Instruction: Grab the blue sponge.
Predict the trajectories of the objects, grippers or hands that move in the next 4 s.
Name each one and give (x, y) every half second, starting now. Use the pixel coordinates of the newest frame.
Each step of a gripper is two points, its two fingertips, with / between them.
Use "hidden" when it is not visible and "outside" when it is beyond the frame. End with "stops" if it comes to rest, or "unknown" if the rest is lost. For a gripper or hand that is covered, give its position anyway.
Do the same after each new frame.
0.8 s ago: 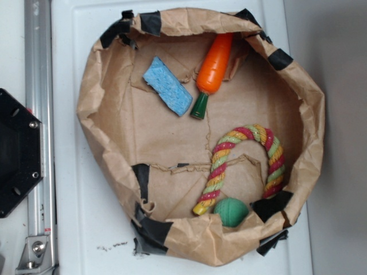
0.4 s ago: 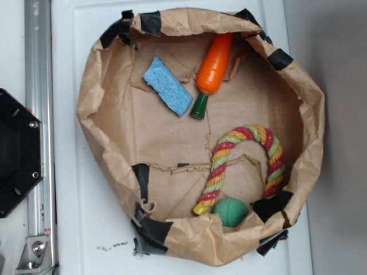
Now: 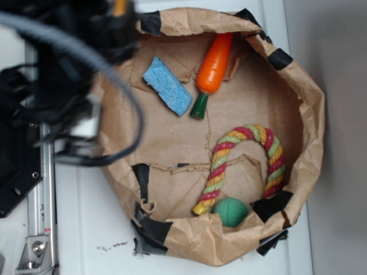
blue sponge: (167, 87) (167, 87) hidden hidden hidden hidden (172, 91) (181, 104) (186, 111)
black robot gripper: (86, 112)/(102, 66) (157, 102)/(180, 64) (156, 102)/(180, 67) (155, 103)/(180, 70) (156, 102)/(180, 74) (160, 98)/(178, 77) (166, 102)/(179, 83) (177, 117)/(186, 92) (183, 125)/(190, 97)

